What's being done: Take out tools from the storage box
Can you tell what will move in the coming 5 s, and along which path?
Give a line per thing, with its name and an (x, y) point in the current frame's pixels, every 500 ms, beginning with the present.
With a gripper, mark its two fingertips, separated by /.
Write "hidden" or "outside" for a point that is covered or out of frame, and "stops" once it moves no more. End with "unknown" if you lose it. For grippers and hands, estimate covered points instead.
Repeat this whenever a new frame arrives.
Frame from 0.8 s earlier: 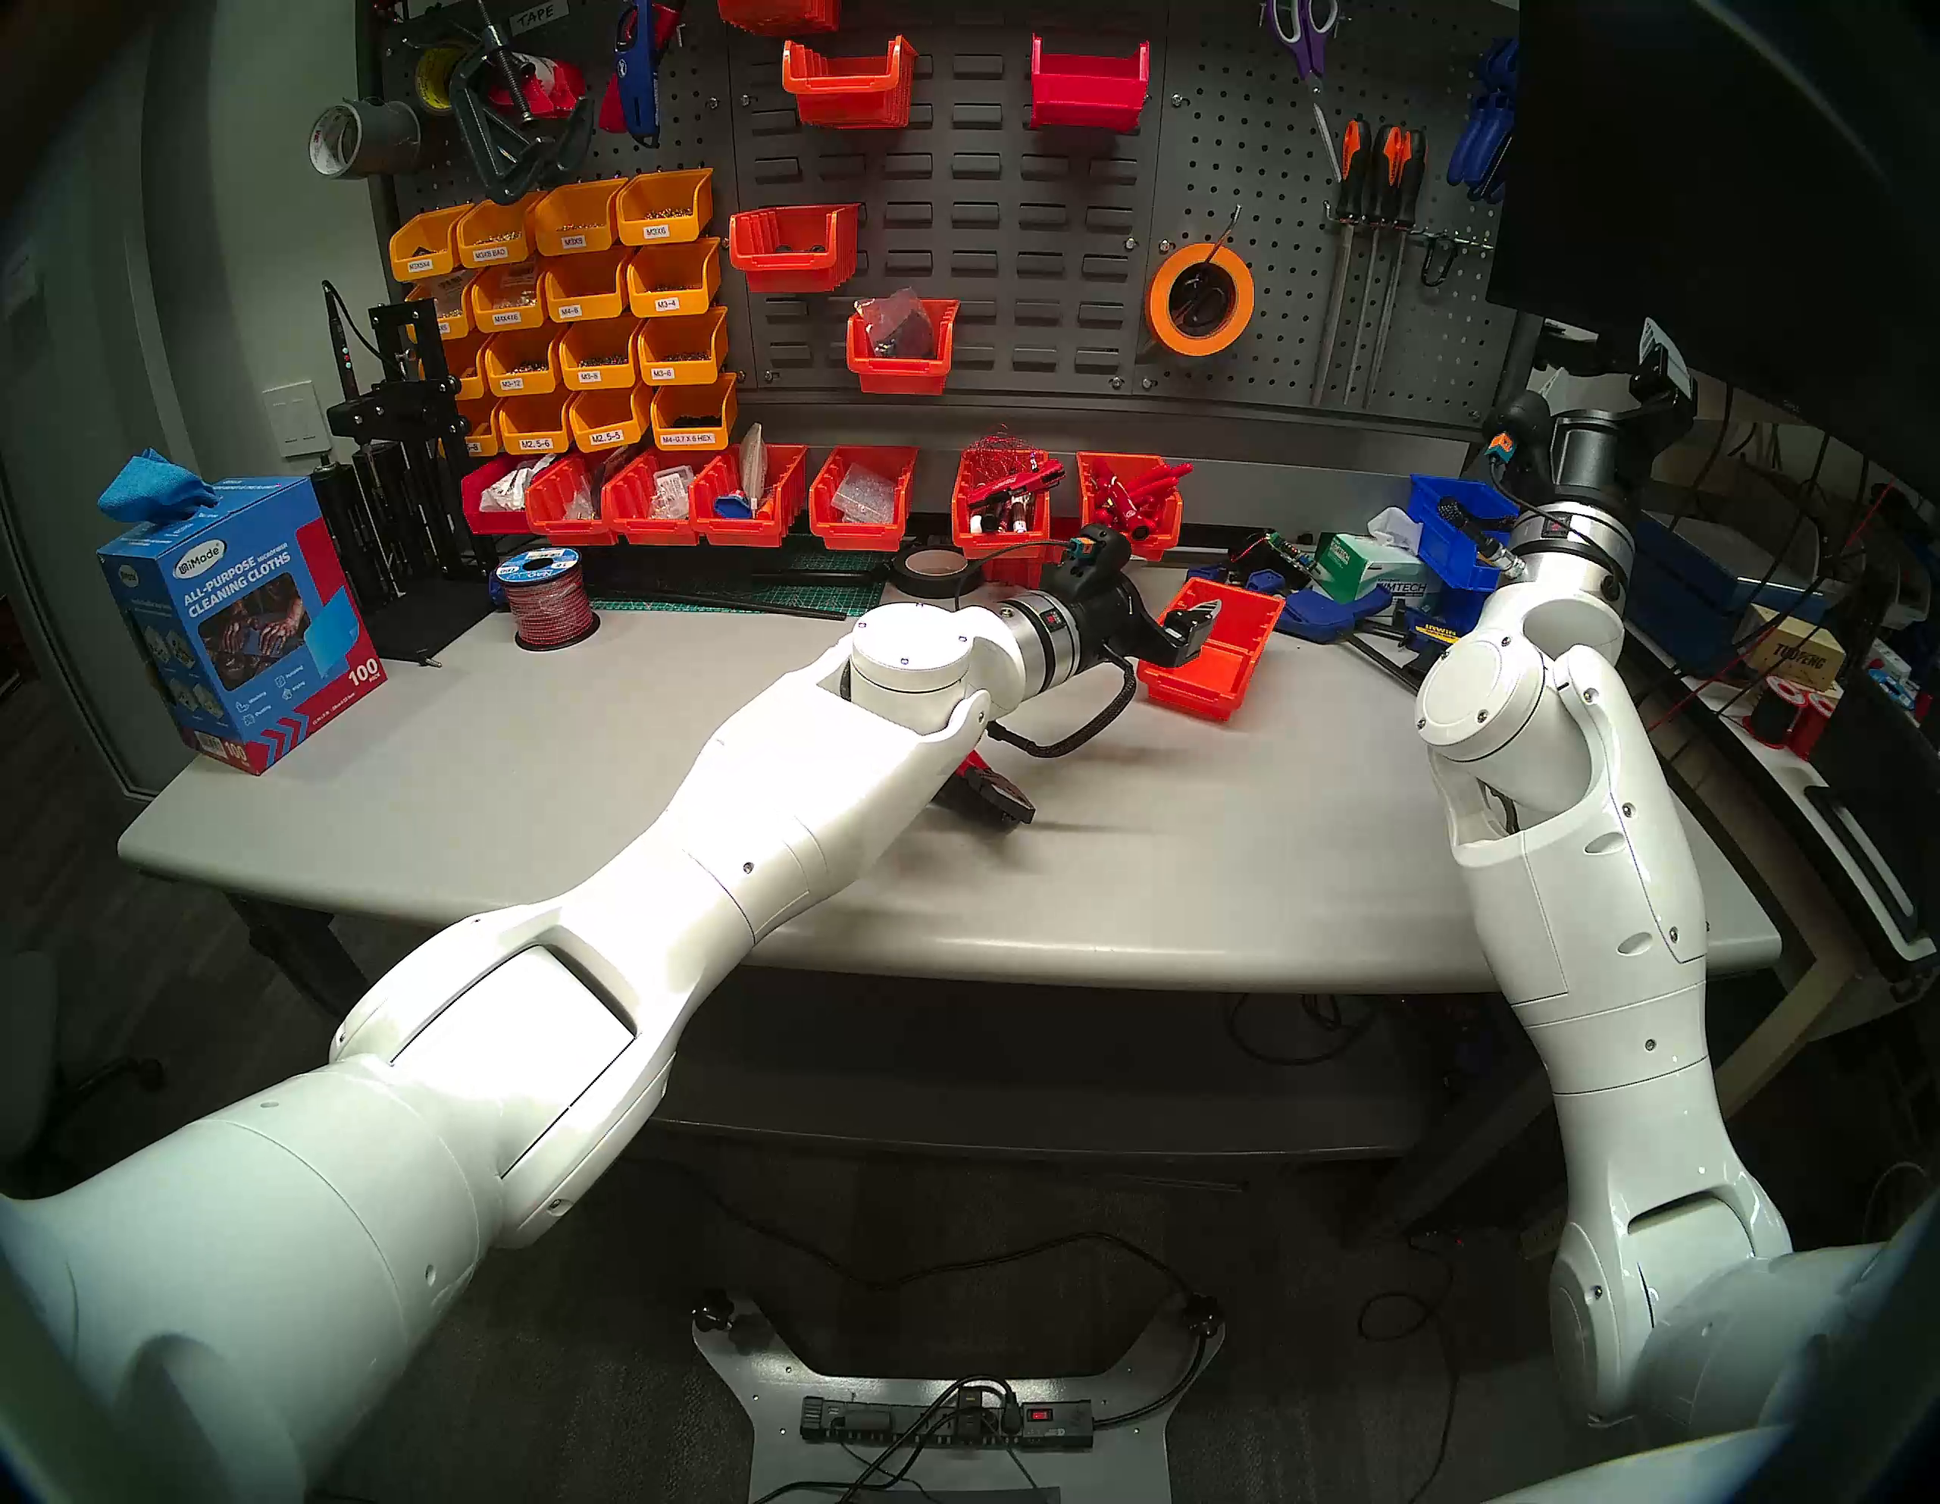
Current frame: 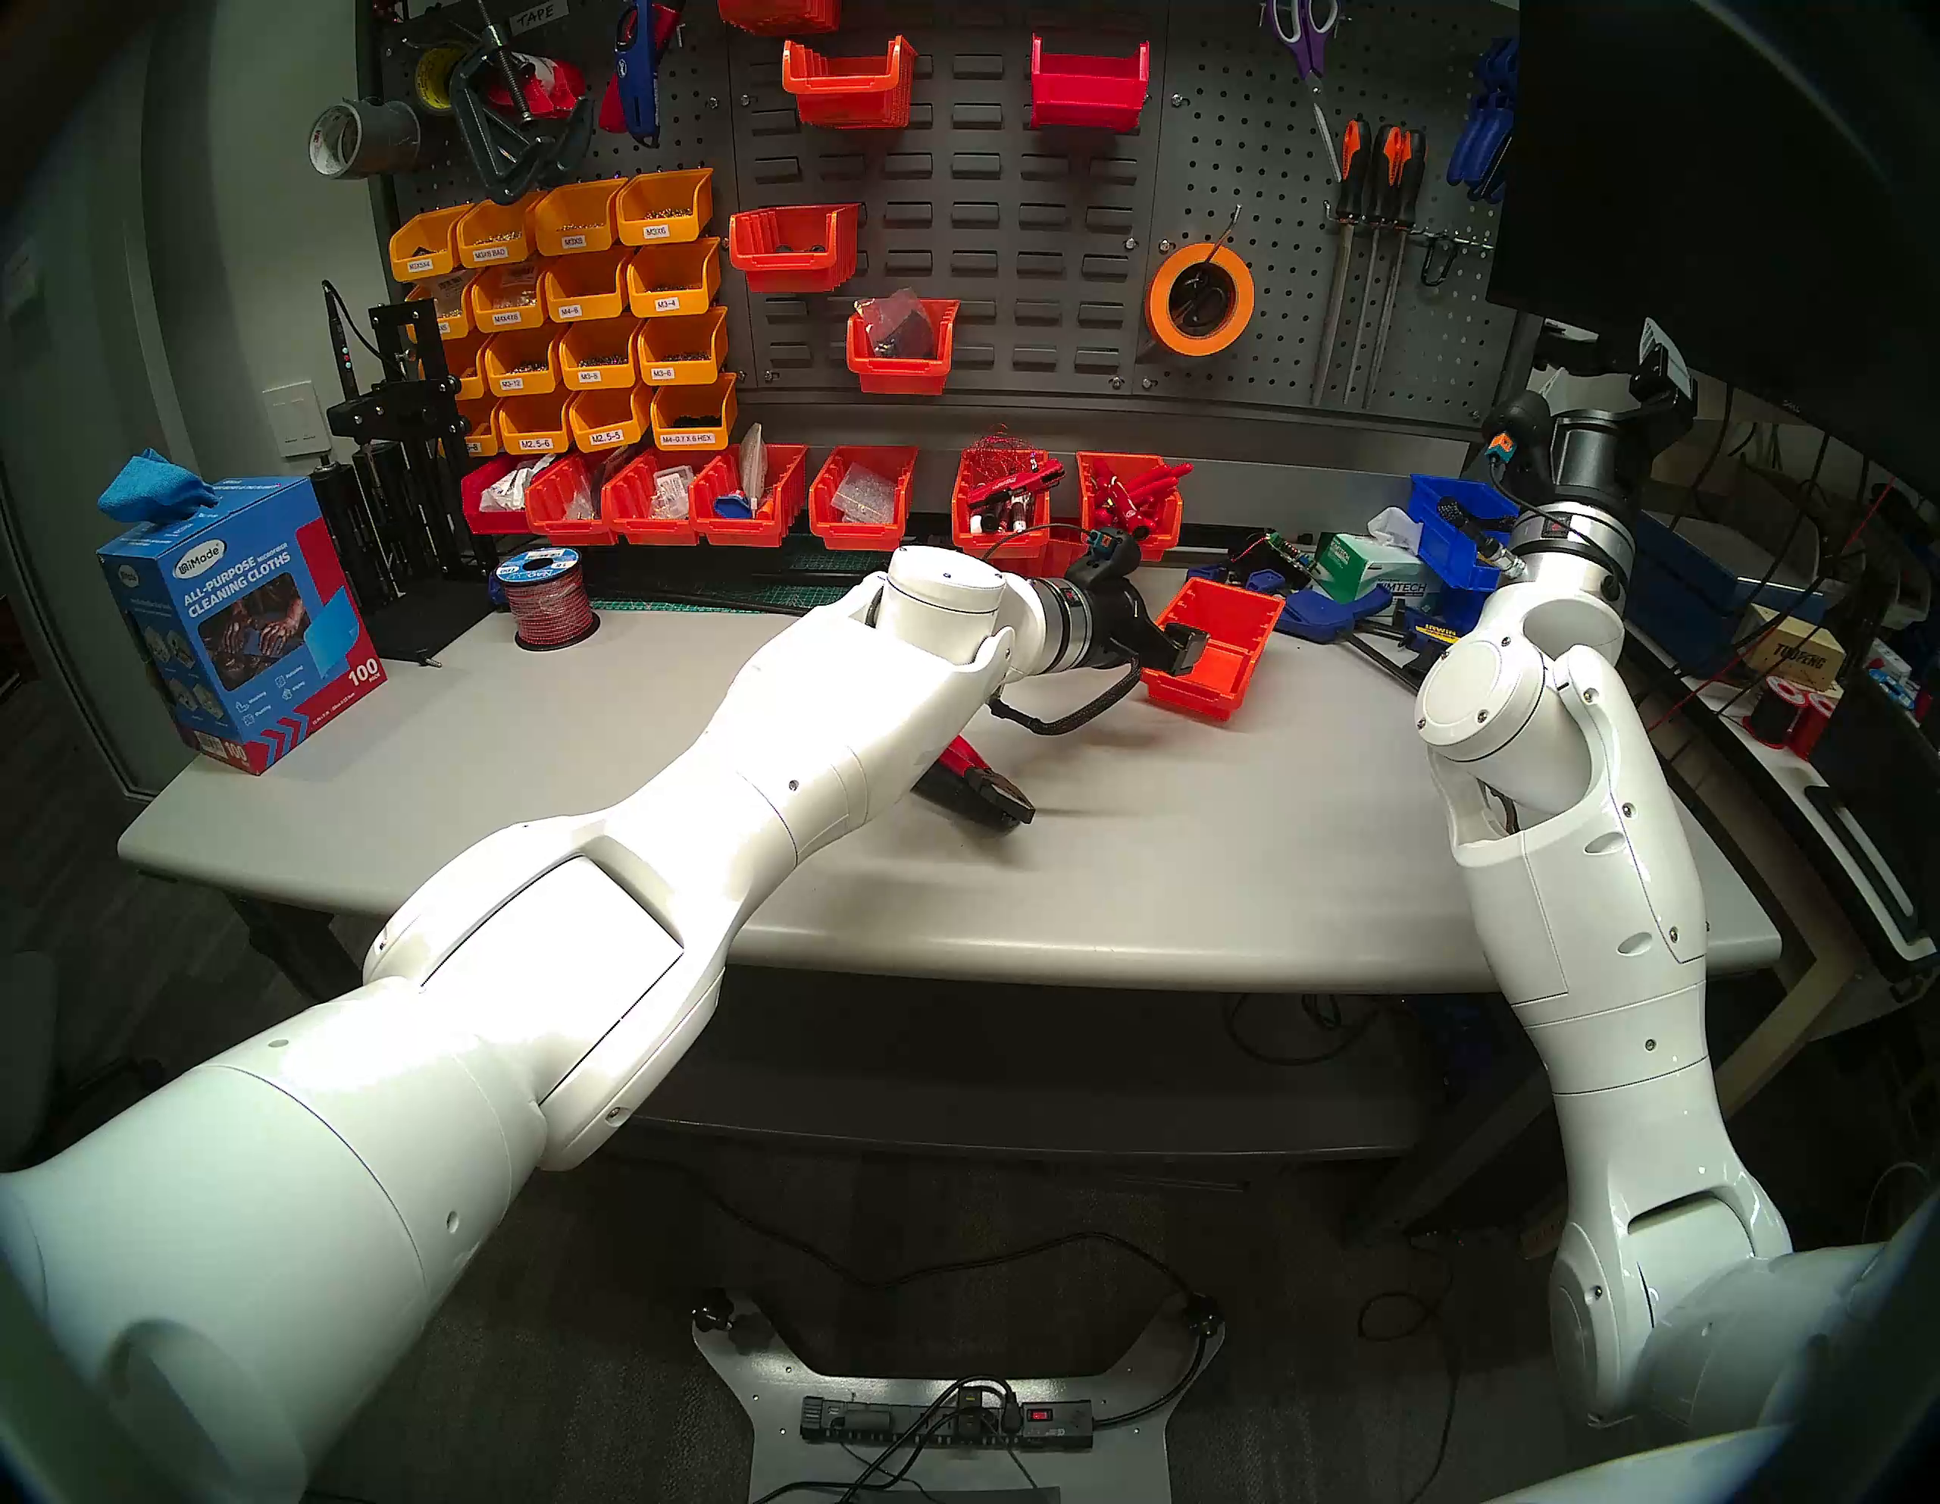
robot's left gripper: (1120, 598)/(1187, 634) (1128, 609)/(1196, 642) (1142, 619)/(1169, 632) (1145, 617)/(1147, 618) (1137, 598)/(1139, 599) (1135, 597)/(1138, 598) (1115, 651)/(1117, 652) (1088, 662)/(1101, 668) (1073, 651)/(1128, 671) (1085, 632)/(1155, 655) (1094, 640)/(1165, 664)

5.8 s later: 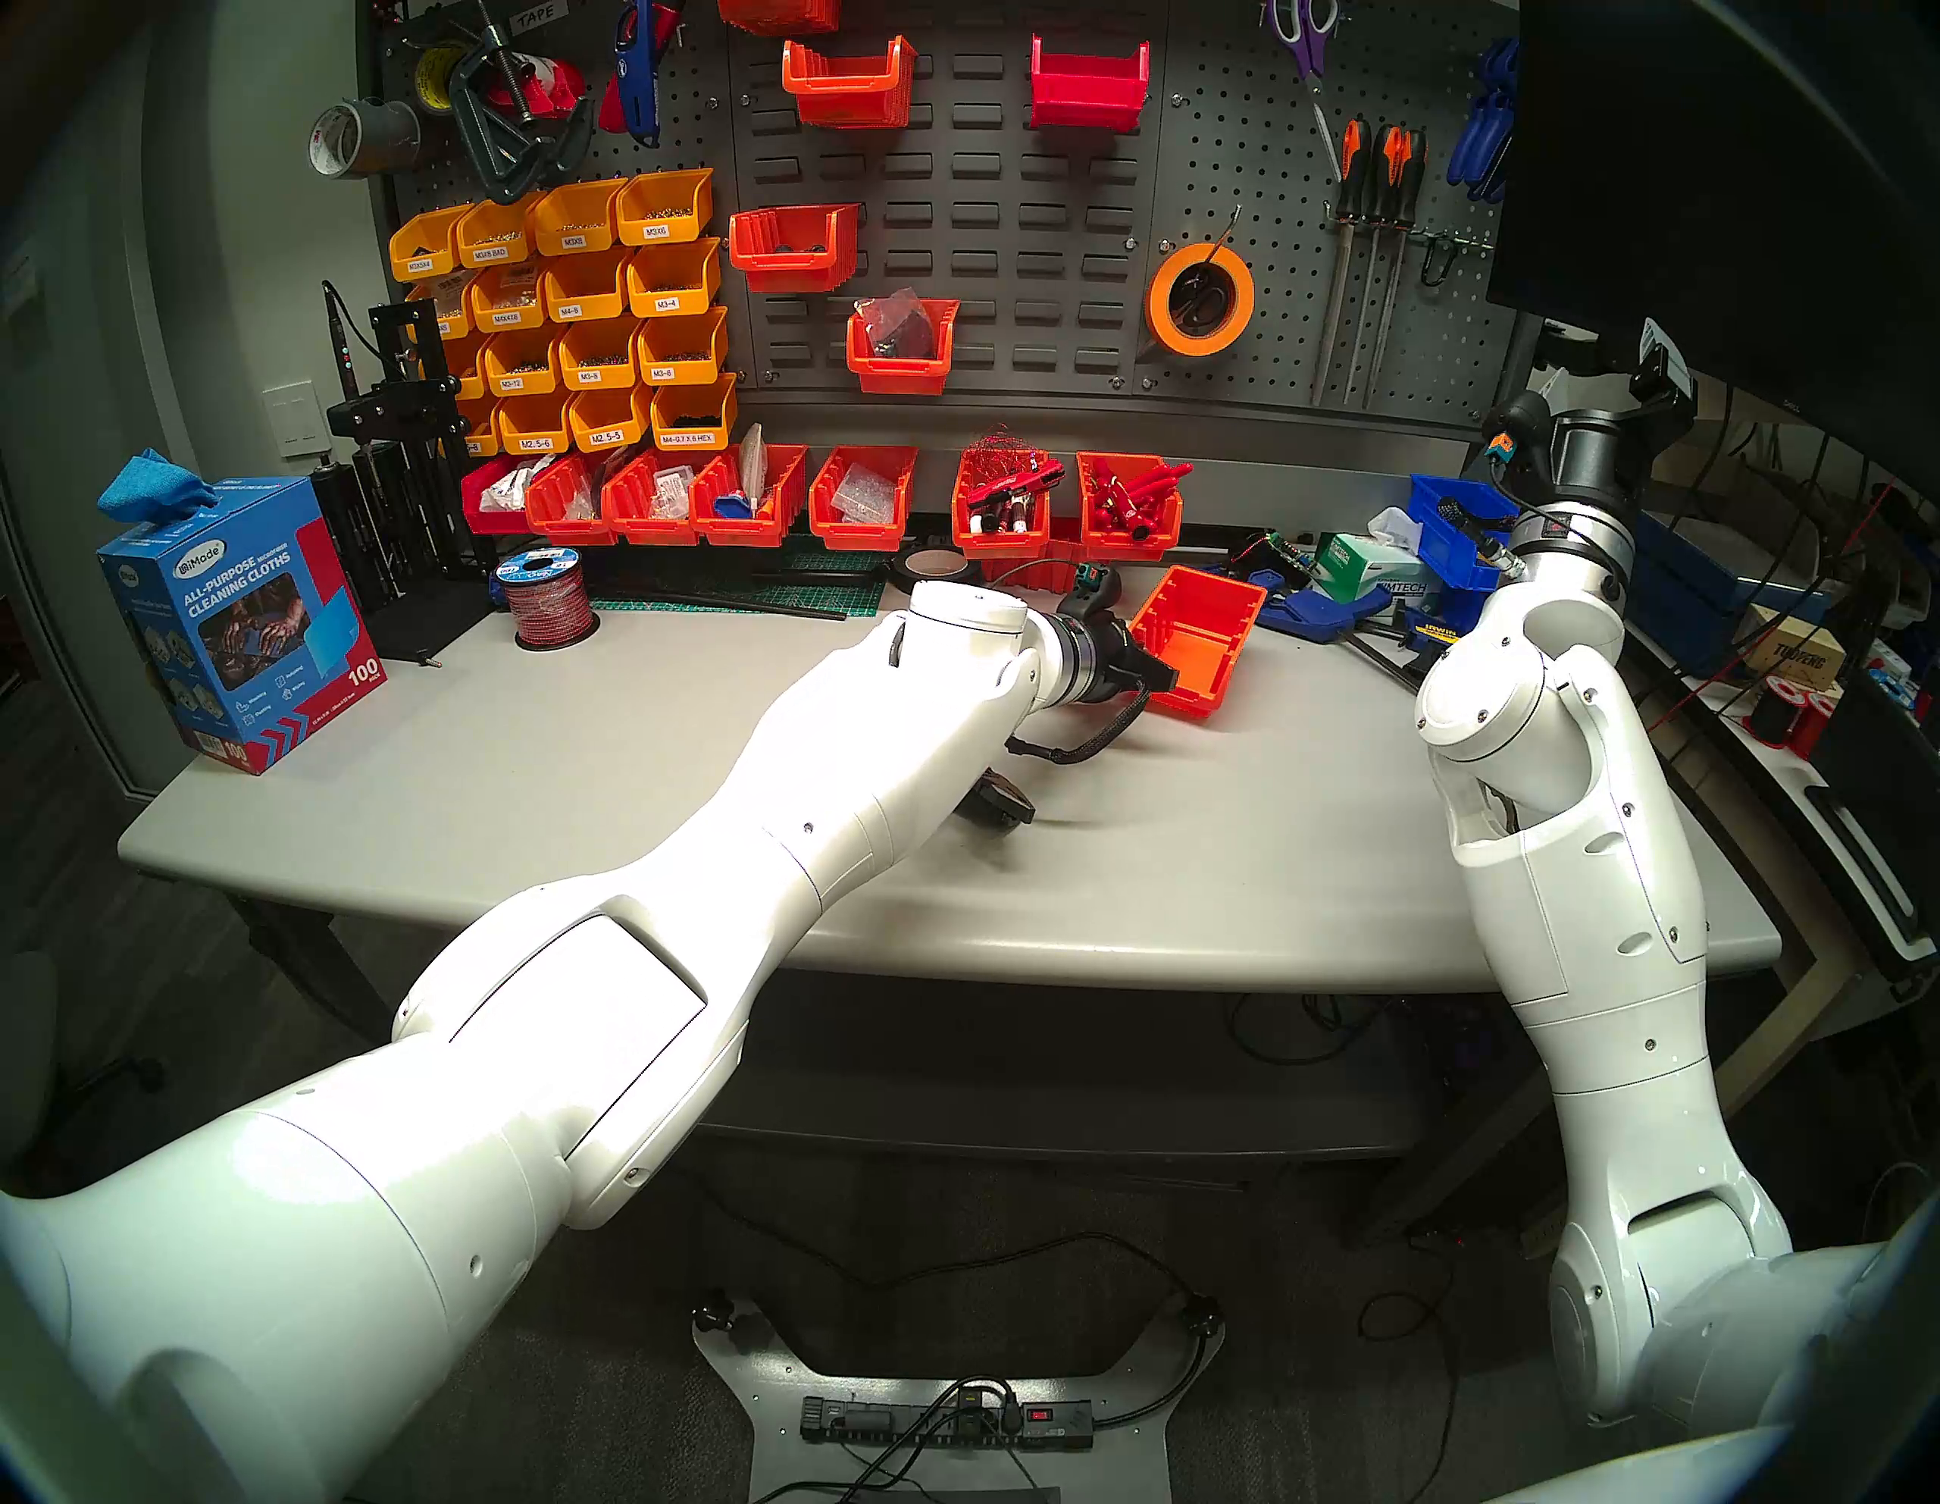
red plastic storage bin: (1191, 640) (1176, 529) (1055, 392) (909, 343) (791, 364) (727, 434) (573, 588) (628, 594) (681, 618) (662, 657) (655, 664)
robot's left gripper: (1127, 651)/(1130, 652) (1125, 578)/(1128, 579) (1003, 398)/(1006, 398) (816, 342)/(819, 341) (751, 408)/(754, 407) (679, 486)/(682, 485) (536, 623)/(540, 622) (570, 624)/(573, 623) (657, 667)/(661, 666) (616, 689)/(631, 688) (527, 606)/(622, 586)

